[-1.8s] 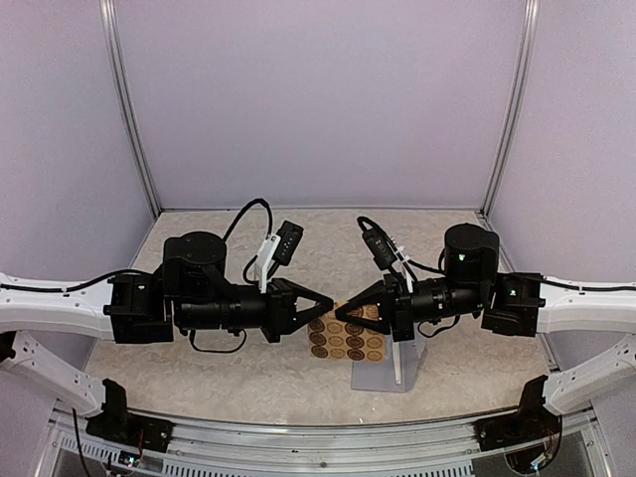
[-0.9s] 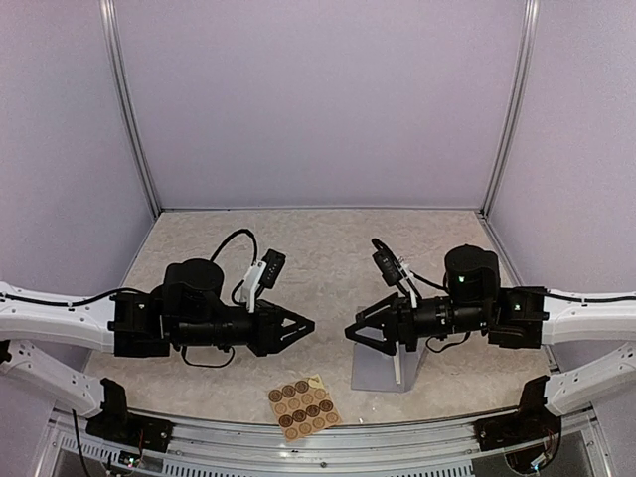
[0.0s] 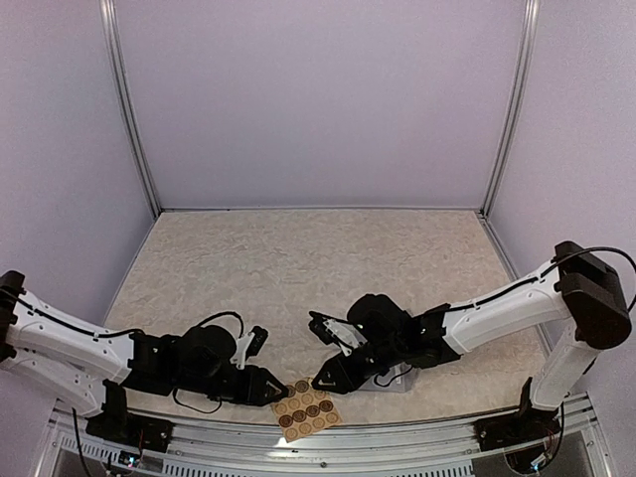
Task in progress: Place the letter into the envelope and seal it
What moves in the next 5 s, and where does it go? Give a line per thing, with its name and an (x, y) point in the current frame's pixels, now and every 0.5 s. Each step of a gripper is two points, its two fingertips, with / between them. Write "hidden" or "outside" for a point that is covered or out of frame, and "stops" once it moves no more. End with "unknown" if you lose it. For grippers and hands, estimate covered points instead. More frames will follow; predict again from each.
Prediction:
brown sticker sheet: (305, 408) (305, 409) (306, 409) (306, 411) (305, 412) (305, 412) (305, 412) (304, 413) (303, 412) (311, 393) (320, 363)
round orange seal sticker: (320, 395) (320, 395) (319, 395) (319, 397) (319, 399) (319, 399) (319, 399) (319, 400) (321, 402) (329, 382) (333, 348)
robot's left gripper: (275, 392)/(288, 392) (276, 399)/(286, 400) (273, 400)/(283, 401) (273, 402)/(283, 402) (274, 402)/(283, 402) (274, 402)/(283, 402) (274, 402)/(283, 402) (274, 402)/(283, 402) (273, 400)/(282, 401) (257, 373)/(279, 373) (254, 342)/(271, 351)
robot's right gripper: (313, 386)/(322, 380) (312, 388)/(318, 384) (315, 390)/(322, 385) (316, 394)/(320, 391) (316, 395)/(320, 393) (313, 389)/(323, 383) (314, 381)/(327, 374) (305, 388)/(316, 382) (310, 387)/(310, 387) (310, 363)/(310, 363) (308, 325)/(309, 325)

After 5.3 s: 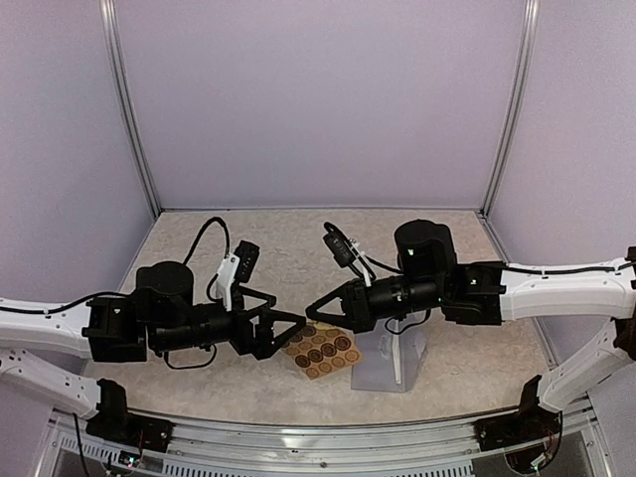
brown sticker sheet: (321, 348) (335, 349) (324, 345) (322, 348) (311, 326) (307, 344) (306, 348) (306, 350) (306, 351) (305, 349) (302, 345)
round orange seal sticker: (333, 333) (341, 333) (338, 328) (331, 322) (324, 304) (322, 324) (323, 329) (322, 331) (322, 331) (321, 330) (318, 326)
robot's left gripper: (276, 301)/(305, 321) (308, 327)/(324, 348) (318, 333)/(325, 344) (317, 325)/(317, 326) (311, 305)/(311, 306) (308, 325)/(308, 325) stops
robot's right gripper: (308, 312)/(309, 311) (311, 309)/(311, 309) (311, 310)/(311, 310) (315, 305)/(324, 298) (343, 291)/(351, 279) (318, 308)/(322, 300) (318, 316)/(319, 312) (319, 322)/(321, 317) (318, 324)/(319, 320) (318, 327)/(319, 324) (317, 330)/(319, 324)

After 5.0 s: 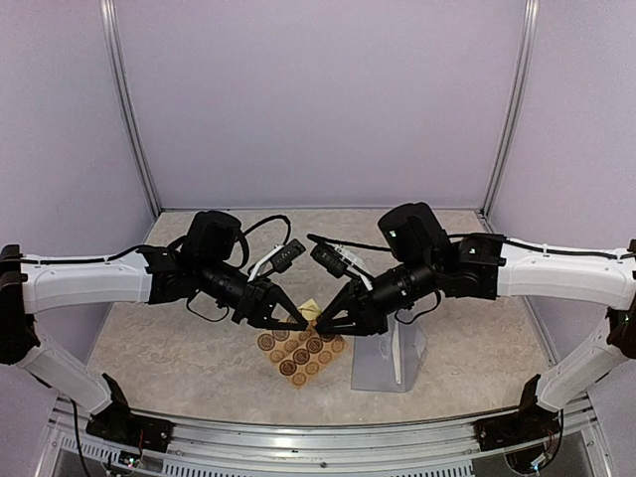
round orange seal sticker: (318, 326) (320, 324) (320, 330) (320, 333) (319, 335) (319, 336) (317, 339) (317, 337) (321, 334) (325, 332) (352, 319)
robot's left gripper: (306, 325)/(306, 325) (306, 322)/(306, 323) (306, 329)/(306, 329) (306, 331)/(306, 331) (306, 332)/(306, 332) (306, 333)/(306, 333) (306, 334)/(305, 334) (305, 334)/(305, 334) (303, 324)/(303, 324) (302, 321)/(302, 321) (292, 333)/(297, 334)
robot's right gripper: (317, 330)/(319, 324) (322, 318)/(325, 309) (319, 323)/(322, 312) (316, 339)/(317, 328) (317, 338)/(318, 327) (317, 337)/(319, 325) (315, 343)/(316, 334) (316, 338)/(316, 338) (316, 344)/(316, 343) (321, 337)/(321, 337) (356, 319)/(357, 317)

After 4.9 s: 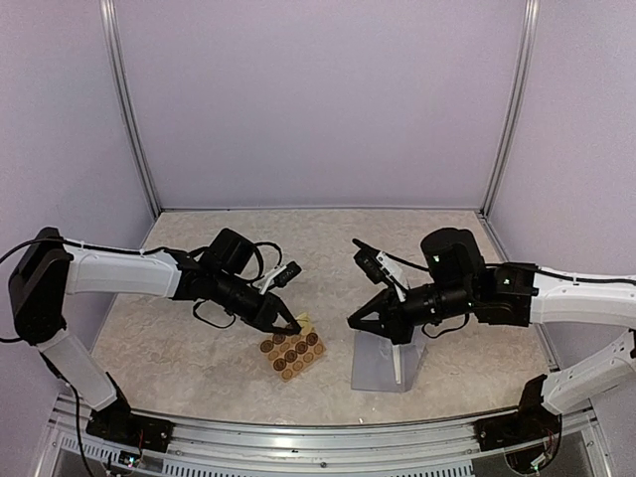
brown sticker sheet: (293, 349) (289, 370) stops
round orange seal sticker: (348, 321) (375, 310) (408, 303) (409, 308) (410, 314) (406, 317) (404, 319) (404, 320) (399, 321) (382, 323) (366, 325)
robot's left gripper: (296, 330)/(299, 330) (259, 327)/(282, 331) (330, 313)/(355, 320) (357, 312)/(372, 319) (392, 299)/(398, 309) (396, 317)/(403, 326) (400, 325)/(403, 329) (403, 323)/(404, 325) (401, 322)/(401, 322) (392, 326)/(392, 326) (362, 327)/(362, 327)
robot's right gripper: (350, 323)/(351, 321) (377, 311)/(382, 306) (409, 302)/(415, 299) (417, 311)/(415, 306) (422, 323)/(414, 317) (423, 324)/(413, 318) (420, 325)/(411, 319) (419, 327)/(410, 321) (426, 327)/(406, 311) (411, 298)/(417, 290) (435, 335)/(455, 340)

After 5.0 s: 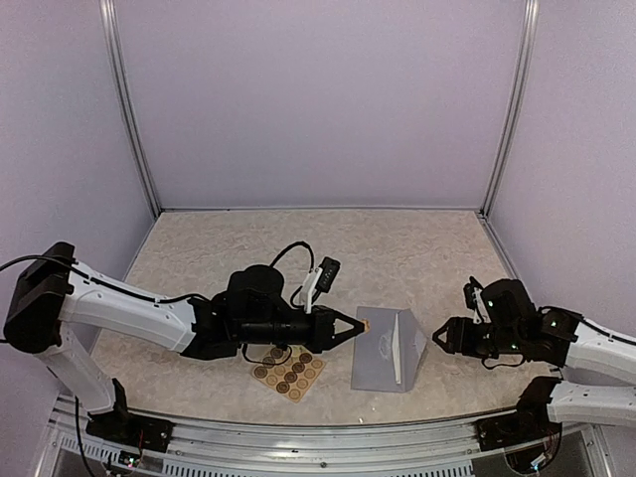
gray envelope: (387, 350) (387, 350) (382, 350) (376, 349) (371, 347) (367, 345) (366, 345) stops
round orange seal sticker: (366, 325) (357, 333) (352, 344) (352, 343) (354, 342) (363, 342) (367, 345) (365, 343) (368, 334) stops
robot's left gripper: (362, 327)/(362, 327) (354, 334)/(354, 334) (349, 345)/(349, 345) (345, 350)/(345, 350) (350, 342)/(350, 342) (359, 342)/(359, 342) (363, 345)/(363, 345) (362, 345)/(362, 345) (362, 337)/(363, 337) (364, 335)/(364, 335) (360, 339)/(361, 339)
robot's right gripper: (435, 335)/(455, 340) (432, 351)/(445, 353) (411, 338)/(418, 339) (393, 337)/(394, 337) (382, 346)/(382, 346) (377, 346)/(377, 346) stops

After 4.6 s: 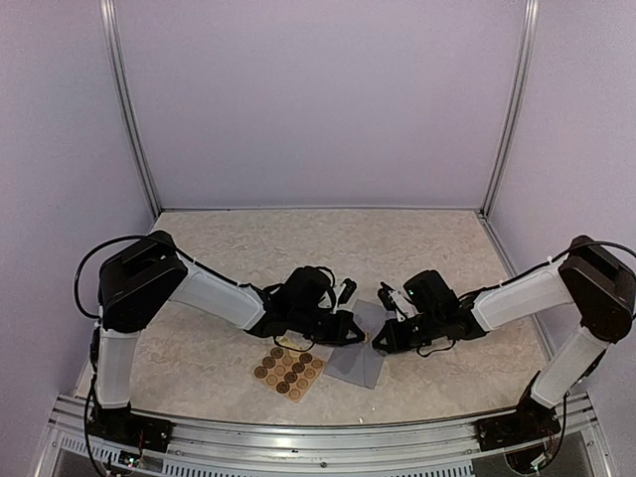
round orange seal sticker: (367, 337) (364, 338) (364, 338) (363, 338) (363, 338) (361, 335) (359, 331) stops
robot's left gripper: (362, 338)/(363, 338) (360, 339)/(360, 339) (360, 340)/(361, 340) (360, 339)/(361, 339) (360, 339)/(360, 339) (359, 336)/(359, 336) (351, 329)/(362, 331) (345, 326)/(351, 326) (360, 328)/(360, 328) (357, 328)/(358, 328) (355, 324)/(356, 325)
robot's right gripper: (374, 345)/(374, 345) (373, 345)/(374, 345) (372, 333)/(375, 332) (365, 333)/(366, 333) (363, 338)/(363, 338) (362, 338)/(363, 338) (361, 334)/(361, 334) stops

